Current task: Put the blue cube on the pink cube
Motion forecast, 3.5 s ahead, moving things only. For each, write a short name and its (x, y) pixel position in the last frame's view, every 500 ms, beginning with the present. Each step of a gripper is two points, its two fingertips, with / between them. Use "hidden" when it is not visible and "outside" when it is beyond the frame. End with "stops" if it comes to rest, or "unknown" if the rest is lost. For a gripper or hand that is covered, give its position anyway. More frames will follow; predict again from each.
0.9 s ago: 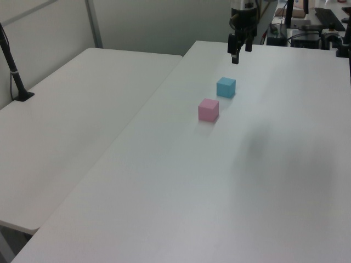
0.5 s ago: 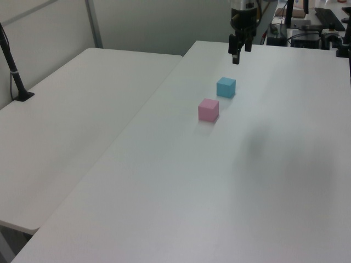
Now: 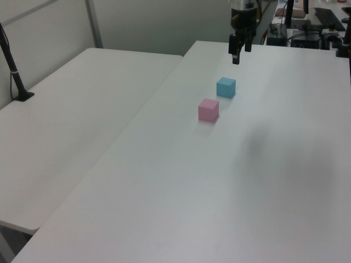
blue cube: (226, 88) (226, 88) (226, 88) (226, 88) (223, 83) (218, 81) (211, 93) (210, 96)
gripper: (248, 52)/(236, 64) (247, 53)/(239, 64) (242, 63)/(233, 74) (235, 77)/(225, 87) (231, 82)/(223, 90) (222, 76)/(216, 82) (214, 89)/(207, 96) (216, 78)/(205, 89)

